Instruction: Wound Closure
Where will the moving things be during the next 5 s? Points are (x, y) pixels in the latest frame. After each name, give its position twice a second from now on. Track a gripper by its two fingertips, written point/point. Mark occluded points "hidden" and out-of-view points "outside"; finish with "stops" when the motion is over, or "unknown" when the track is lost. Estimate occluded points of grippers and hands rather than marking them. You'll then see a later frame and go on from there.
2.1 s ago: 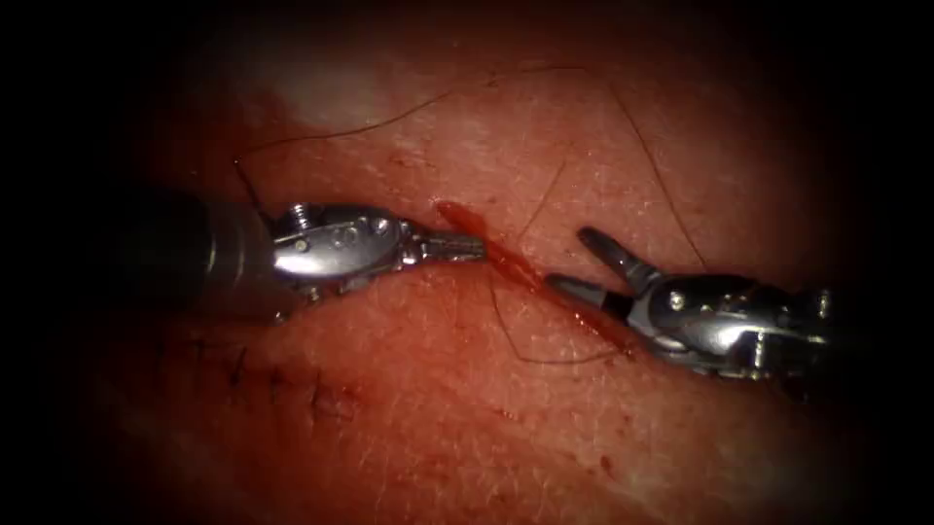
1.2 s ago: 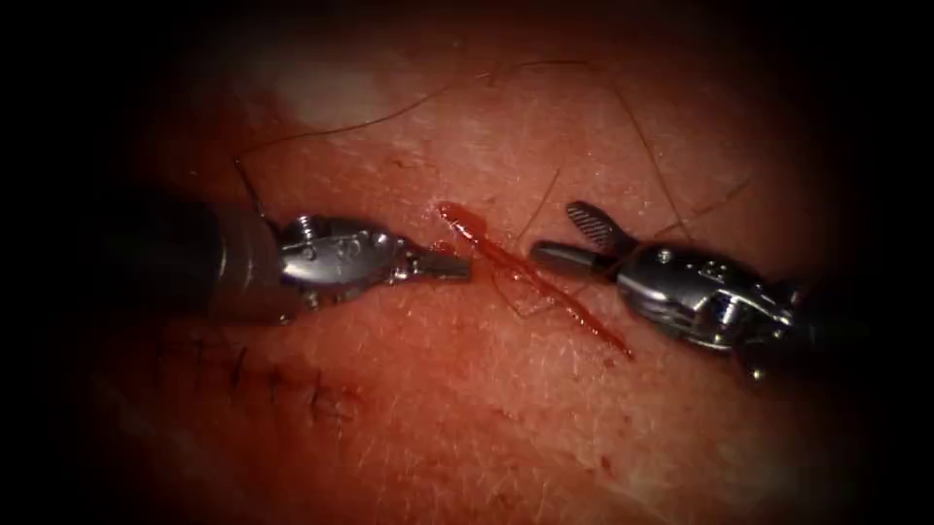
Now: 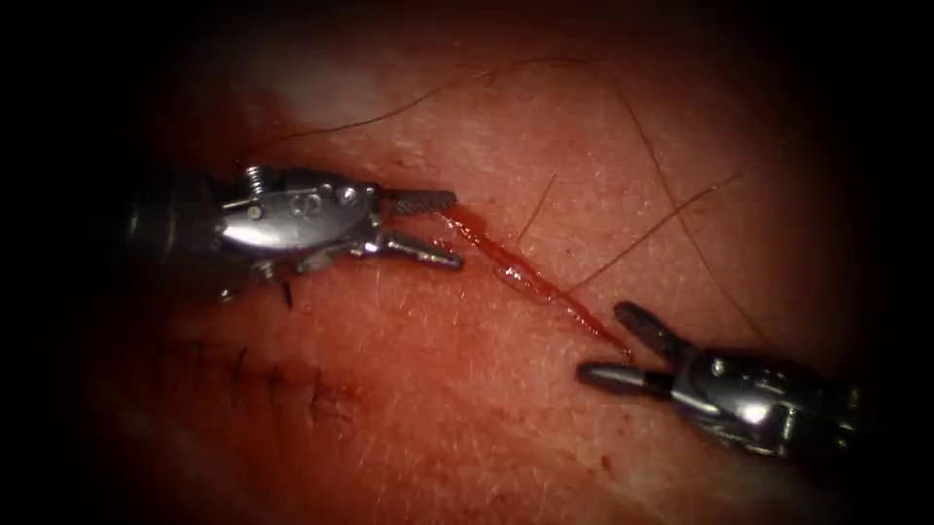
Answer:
thin dark suture thread: (566, 179) (566, 179) (565, 180) (561, 184) (556, 185) (549, 179) (543, 173) (536, 172) (530, 180) (531, 188) (533, 193)
left gripper: (455, 198)/(464, 264) (542, 172)/(557, 276) (624, 147)/(646, 281) (689, 124)/(717, 259) (726, 107)/(757, 234) (657, 118)/(677, 203) (589, 129)/(597, 172) (537, 142)/(539, 159) (517, 160)/(520, 178) (521, 187)/(522, 206) (520, 201)/(522, 220)
right gripper: (617, 308)/(579, 372) (619, 300)/(584, 370) (620, 294)/(587, 369) (619, 298)/(582, 372) (617, 302)/(576, 374) (608, 302)/(567, 375) (599, 302)/(558, 376) (578, 298)/(536, 374) (526, 287)/(481, 368) (442, 271)/(396, 357) (410, 257)/(362, 335)

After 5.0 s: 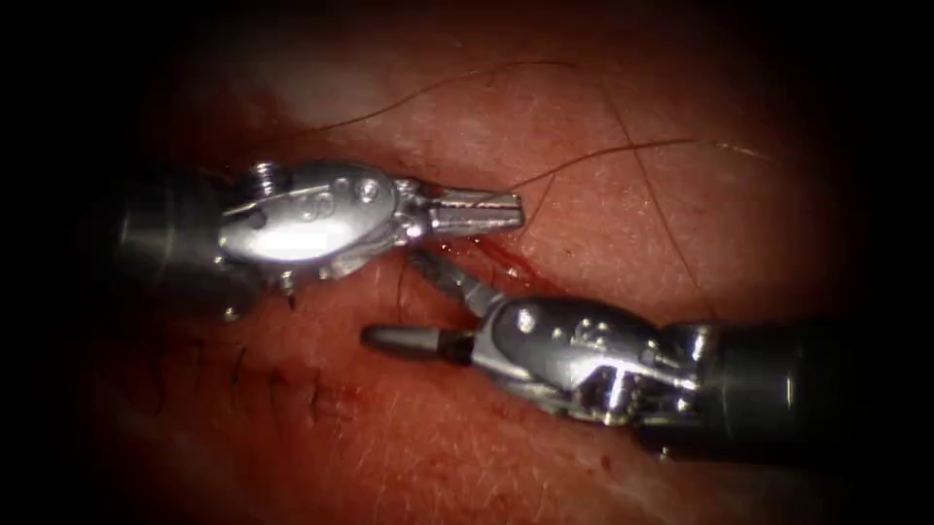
thin dark suture thread: (533, 193) (542, 187) (547, 177) (547, 177) (544, 177) (534, 182) (531, 192) (536, 199) (558, 194) stops
left gripper: (520, 201)/(522, 220) (513, 143)/(529, 251) (602, 75)/(649, 245) (537, 74)/(586, 240) (534, 136)/(546, 184) (408, 147)/(408, 165) (346, 160)/(347, 176) (361, 175)/(361, 191) (481, 171)/(481, 188) (507, 192)/(507, 209) (505, 222)/(503, 237)
right gripper: (410, 257)/(362, 335) (424, 290)/(418, 302) (440, 304)/(434, 315) (443, 309)/(437, 319) (447, 310)/(442, 321) (496, 329)/(492, 342) (529, 305)/(492, 376) (574, 280)/(534, 367) (497, 286)/(486, 313) (477, 259)/(458, 295) (479, 221)/(440, 288)

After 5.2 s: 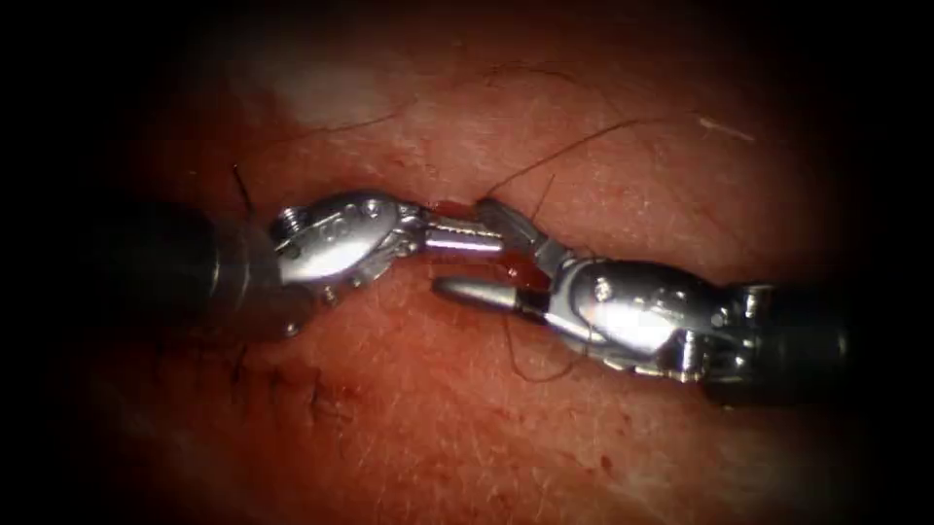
thin dark suture thread: (558, 200) (556, 202) (554, 204) (555, 197) (560, 183) (565, 183) (564, 188) (561, 194) (558, 197) stops
left gripper: (504, 233)/(502, 248) (500, 252)/(498, 268) (497, 270)/(494, 287) (503, 246)/(500, 263) (520, 191)/(517, 208) (523, 195)/(521, 210) (506, 217)/(504, 232) (482, 243)/(479, 258) (460, 257)/(457, 270) (448, 268)/(445, 284) (457, 276)/(454, 293)
right gripper: (480, 206)/(433, 286) (478, 204)/(437, 282) (477, 202)/(440, 279) (461, 213)/(423, 289) (425, 255)/(396, 303) (407, 285)/(403, 297) (417, 266)/(409, 290) (432, 240)/(415, 283) (460, 226)/(431, 285) (483, 210)/(440, 283) (506, 207)/(459, 267)

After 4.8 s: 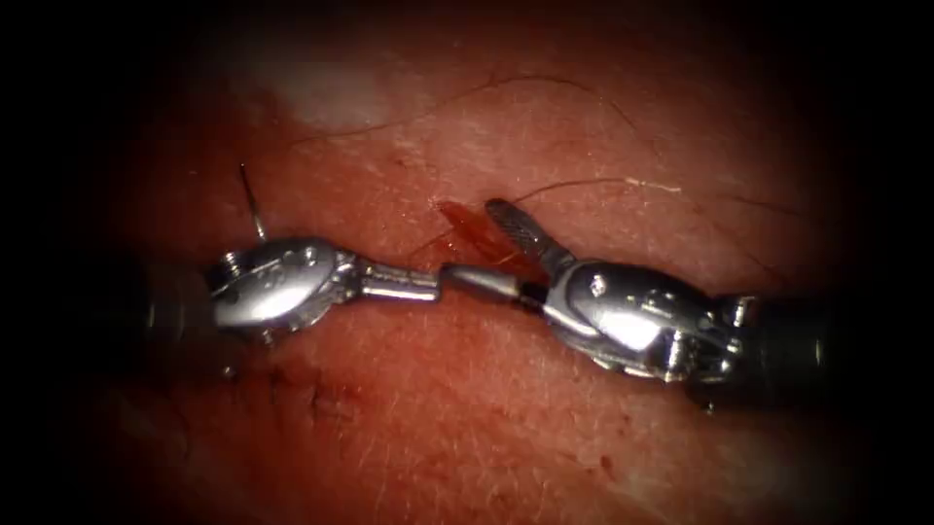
thin dark suture thread: (555, 203) (563, 200) (563, 191) (563, 189) (559, 171) (553, 143) (539, 134) stops
left gripper: (441, 279)/(438, 296) (482, 271)/(479, 287) (487, 251)/(486, 265) (487, 255)/(486, 269) (500, 201)/(499, 214) (521, 108)/(520, 121) (564, 33)/(564, 38) outside outside outside outside
right gripper: (489, 204)/(442, 271) (533, 210)/(485, 261) (552, 204)/(495, 238) (513, 211)/(493, 227) (492, 218)/(486, 226) (483, 225)/(476, 232) (456, 257)/(447, 265) (442, 284)/(431, 292) (437, 301)/(425, 310) (430, 325)/(416, 334) (422, 357)/(409, 365)

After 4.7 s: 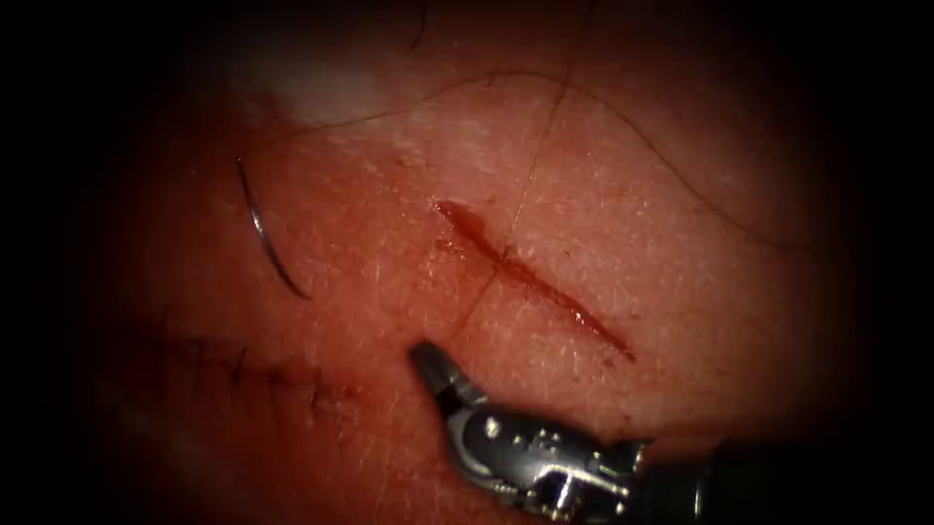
thin dark suture thread: (534, 136) (534, 139) (534, 140) (534, 142) (528, 149) (518, 166) (514, 175) (515, 180) (511, 185) (506, 191) (504, 196)
left gripper: outside outside outside outside outside (575, 0)/(575, 7) (535, 29)/(534, 42) (484, 101)/(484, 118) (445, 171)/(445, 190) (410, 233)/(410, 251) (388, 279)/(389, 298)
right gripper: (425, 343)/(412, 351) (420, 366)/(407, 375) (416, 372)/(403, 380) (407, 384)/(393, 391) (413, 399)/(388, 416) (463, 364)/(399, 416) (440, 320)/(391, 371) (361, 275)/(352, 287) (307, 220)/(298, 232) (323, 182)/(316, 193) (348, 145)/(340, 157)

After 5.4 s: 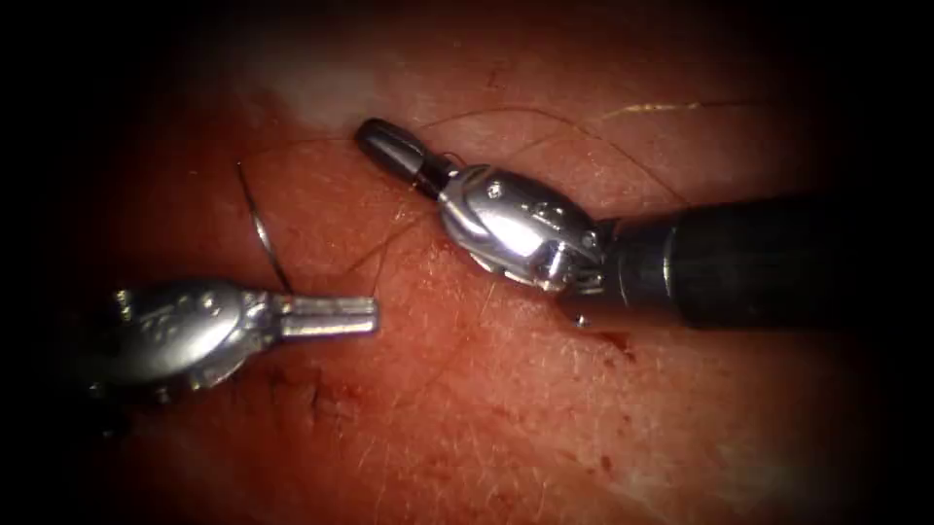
thin dark suture thread: (504, 203) (501, 187) (501, 173) (508, 164) (514, 171) (515, 182) (514, 191) (514, 194) (505, 194) (490, 194) (469, 180)
left gripper: (376, 306)/(376, 324) (370, 264)/(370, 280) (375, 222)/(375, 237) (424, 190)/(424, 206) (449, 197)/(449, 211) (445, 222)/(445, 235) (434, 241)/(434, 256) (427, 250)/(427, 264) (400, 280)/(400, 294) (357, 328)/(356, 342) (280, 352)/(277, 368)
right gripper: (366, 124)/(358, 136) (398, 116)/(372, 157) (423, 119)/(389, 182) (422, 172)/(413, 221) (417, 241)/(422, 284) (417, 317)/(435, 355) (418, 358)/(441, 392) (429, 374)/(442, 391) (454, 339)/(461, 348) (484, 273)/(489, 284) (514, 237)/(518, 249)

